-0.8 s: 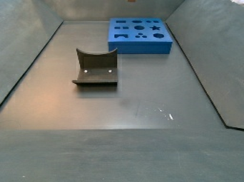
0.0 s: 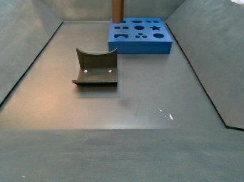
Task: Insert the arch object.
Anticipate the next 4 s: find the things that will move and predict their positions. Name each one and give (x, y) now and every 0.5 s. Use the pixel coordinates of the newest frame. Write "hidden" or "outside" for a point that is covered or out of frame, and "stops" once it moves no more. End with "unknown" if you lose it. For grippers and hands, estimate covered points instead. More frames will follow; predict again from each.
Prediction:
brown arch peg: (118, 8) (117, 8) (117, 9) (119, 12) (121, 15) (122, 17) (121, 19) (121, 20) (121, 23)

